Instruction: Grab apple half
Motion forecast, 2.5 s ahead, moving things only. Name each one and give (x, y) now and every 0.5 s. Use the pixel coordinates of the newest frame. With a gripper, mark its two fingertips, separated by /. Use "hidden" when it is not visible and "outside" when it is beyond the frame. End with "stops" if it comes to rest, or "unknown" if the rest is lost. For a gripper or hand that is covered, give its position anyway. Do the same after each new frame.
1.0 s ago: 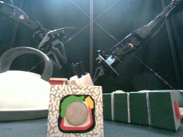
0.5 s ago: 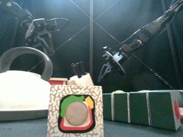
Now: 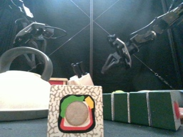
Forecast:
left gripper: (33, 69)/(43, 65) (34, 77)/(46, 74) (30, 84)/(46, 82) (29, 92)/(46, 90) (30, 96)/(47, 95) (32, 98)/(46, 97)
right gripper: (102, 72)/(103, 74) (111, 67)/(112, 68) (112, 66)/(114, 67) stops

